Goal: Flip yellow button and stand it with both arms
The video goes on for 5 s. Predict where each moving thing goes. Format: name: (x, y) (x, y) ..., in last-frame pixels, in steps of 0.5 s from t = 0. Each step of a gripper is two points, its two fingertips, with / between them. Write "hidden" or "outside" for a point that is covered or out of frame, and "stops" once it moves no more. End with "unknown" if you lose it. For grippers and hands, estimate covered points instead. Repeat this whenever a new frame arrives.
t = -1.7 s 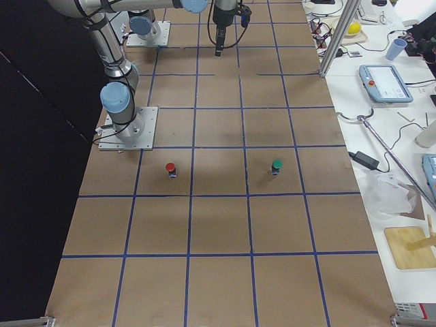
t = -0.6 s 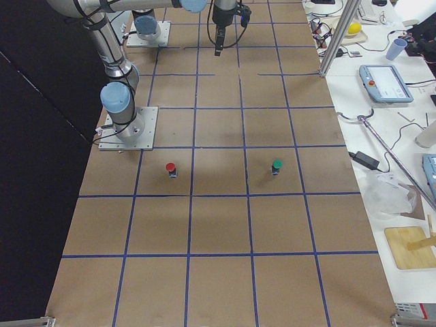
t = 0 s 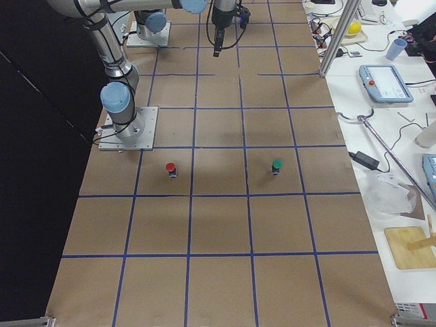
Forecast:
robot's left gripper: outside outside/(221, 6) (219, 5)/(220, 11) (218, 7)/(220, 12) (219, 9)/(220, 11) (225, 10)/(225, 12) (233, 21)/(234, 20) (234, 17)/(235, 11) (231, 3)/outside outside outside
robot's right gripper: (217, 43)/(216, 57) (218, 44)/(217, 57) (217, 46)/(216, 60) (217, 48)/(216, 61) (217, 48)/(216, 62) (218, 50)/(216, 63) (227, 48)/(218, 61) (240, 35)/(225, 47) (249, 18)/(232, 30) outside/(229, 13) outside/(226, 7)

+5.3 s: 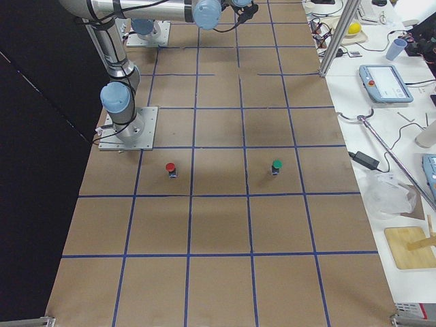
yellow push button: hidden hidden hidden hidden hidden hidden hidden hidden (231, 105) (230, 129) (230, 145)
robot's left gripper: outside outside outside outside outside outside outside (246, 0)/outside (246, 1)/outside outside outside
robot's right gripper: outside/(223, 5) outside/(222, 4) outside/(223, 2) outside outside outside/(227, 2) (242, 16)/(234, 22) (235, 58)/(228, 64) (233, 103)/(227, 108) (232, 127)/(226, 130) (235, 148)/(229, 150)

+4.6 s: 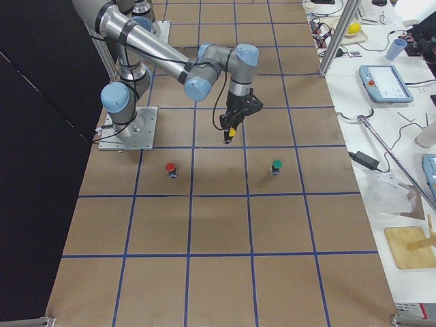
yellow push button: (230, 136) (230, 148) (230, 161) (229, 167) (228, 167) stops
robot's right gripper: (233, 134)/(226, 136) (236, 153)/(229, 155) (234, 165)/(227, 167) (232, 166)/(225, 168) (231, 165)/(224, 167) (231, 165)/(224, 167) (232, 165)/(222, 167) (237, 159)/(221, 164) (241, 137)/(228, 145) (240, 93)/(231, 103) (223, 53)/(215, 66)

